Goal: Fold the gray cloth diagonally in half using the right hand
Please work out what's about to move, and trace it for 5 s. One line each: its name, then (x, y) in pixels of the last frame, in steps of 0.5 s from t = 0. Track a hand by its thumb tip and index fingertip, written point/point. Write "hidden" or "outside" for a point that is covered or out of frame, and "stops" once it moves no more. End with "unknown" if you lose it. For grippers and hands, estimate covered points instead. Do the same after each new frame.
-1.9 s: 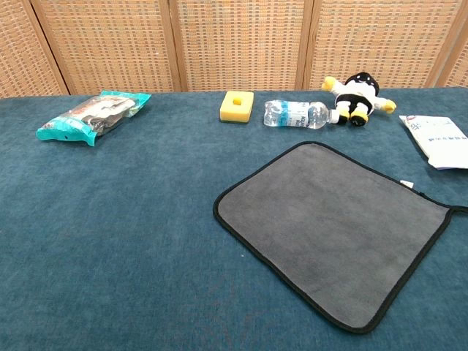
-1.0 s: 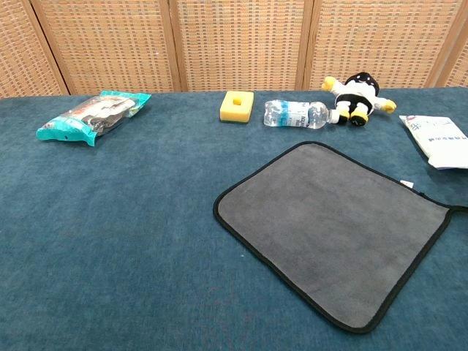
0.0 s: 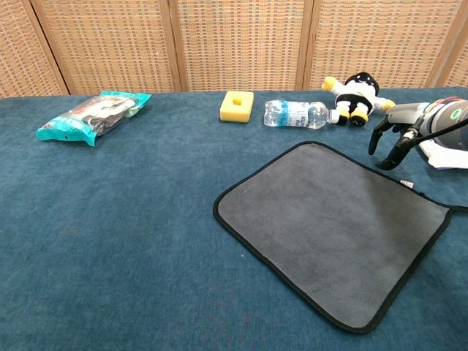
gray and green cloth with black trim: (334, 229) (334, 229) (334, 229) (335, 228) (335, 226) (335, 225) (332, 227) (330, 233) (327, 241) (325, 241) (323, 242)
right robot hand: (378, 165)/(371, 153) (379, 174)/(373, 163) (384, 179)/(380, 169) (372, 182)/(370, 167) (372, 180)/(372, 165) (367, 178)/(366, 163) (357, 183)/(355, 169) (348, 199)/(343, 184) (333, 217)/(327, 202) (325, 224)/(320, 209) (307, 235)/(301, 218)

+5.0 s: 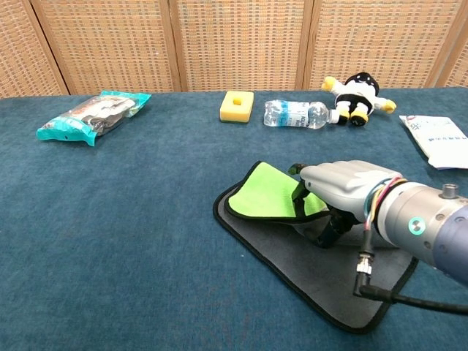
right robot hand: (307, 235)/(301, 218) (307, 241)/(300, 224) (303, 251)/(296, 234) (303, 256)/(296, 240) (312, 290)/(276, 222) (317, 272)/(281, 196) (344, 217)/(330, 183) (364, 216)/(355, 205) (373, 226)/(364, 208) (368, 229)/(364, 209) (365, 228)/(362, 205)

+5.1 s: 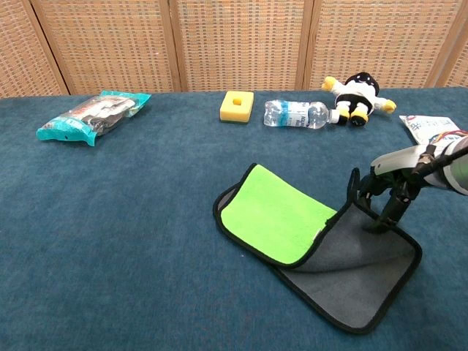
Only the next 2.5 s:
right robot hand: (365, 227)/(362, 204) (386, 276)/(364, 238) (400, 324)/(339, 259) (392, 316)/(326, 229) (381, 240)/(331, 164) (382, 192)/(339, 121)

